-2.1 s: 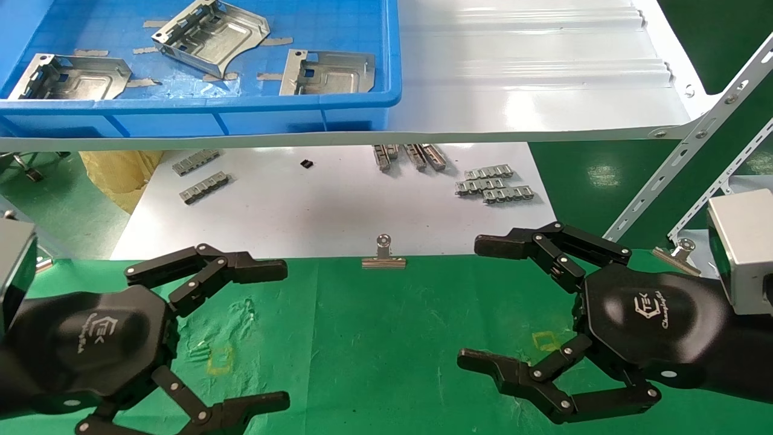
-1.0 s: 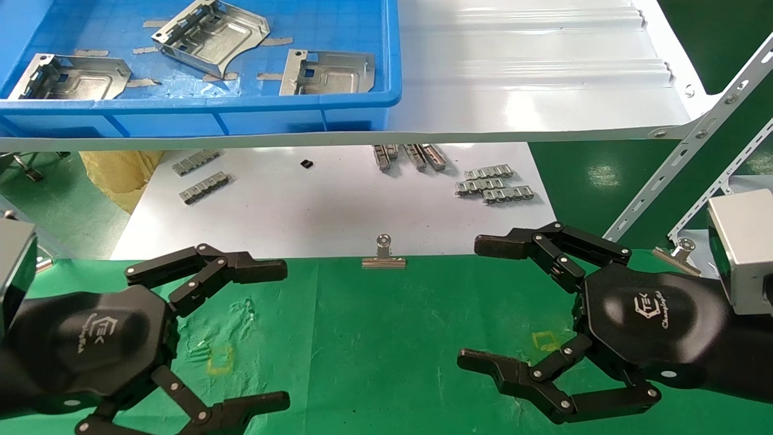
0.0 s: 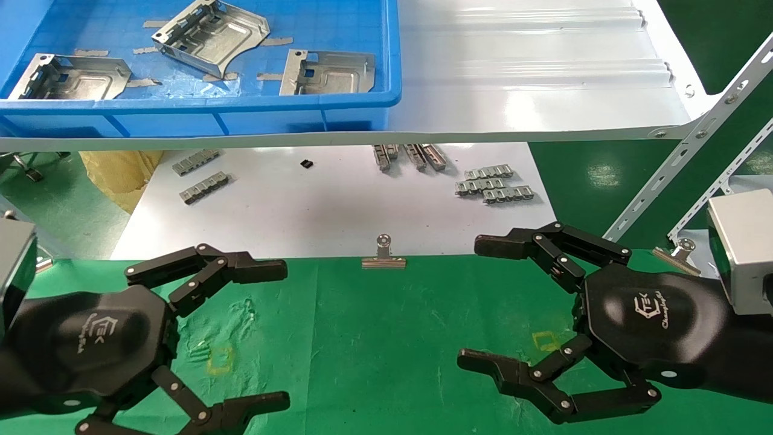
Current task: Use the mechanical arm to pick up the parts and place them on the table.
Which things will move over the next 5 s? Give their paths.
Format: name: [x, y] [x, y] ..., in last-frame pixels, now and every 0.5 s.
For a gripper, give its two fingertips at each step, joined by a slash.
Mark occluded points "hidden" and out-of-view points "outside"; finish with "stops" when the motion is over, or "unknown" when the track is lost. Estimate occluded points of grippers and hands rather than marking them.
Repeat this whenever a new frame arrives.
silver metal bracket: [211, 36] [211, 36] [211, 36] [211, 36] [211, 36] [211, 36] [211, 36] [212, 36] [213, 36] [227, 18] [248, 29]
robot's left gripper: [284, 387]/[283, 280] [284, 387]/[283, 280] [284, 387]/[283, 280] [284, 387]/[283, 280] [293, 280]/[282, 191] [283, 18]/outside [232, 7]/outside [218, 9]/outside [206, 14]/[187, 4] outside outside
robot's right gripper: [504, 344]/[509, 256] [504, 344]/[509, 256] [502, 341]/[507, 258] [493, 326]/[498, 267] [487, 304]/[489, 283] [487, 296]/[487, 290] [487, 295]/[487, 291] [487, 295]/[487, 291] [487, 304]/[489, 283] [492, 323]/[497, 268] [501, 340]/[506, 258]

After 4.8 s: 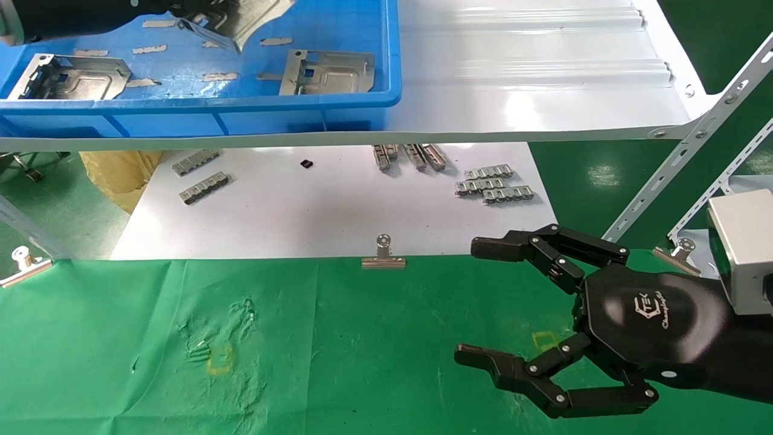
silver metal bracket: [236, 7] [258, 85] [245, 248] [222, 359] stops
robot's left gripper: outside [264, 5]/outside [278, 218]/[277, 208] [252, 315]/[253, 307] [249, 328]/[250, 318] [260, 328]/[259, 304] [261, 332]/[257, 287] [272, 330]/[264, 270] [281, 328]/[272, 260] [284, 341]/[277, 260] [284, 384]/[283, 279]

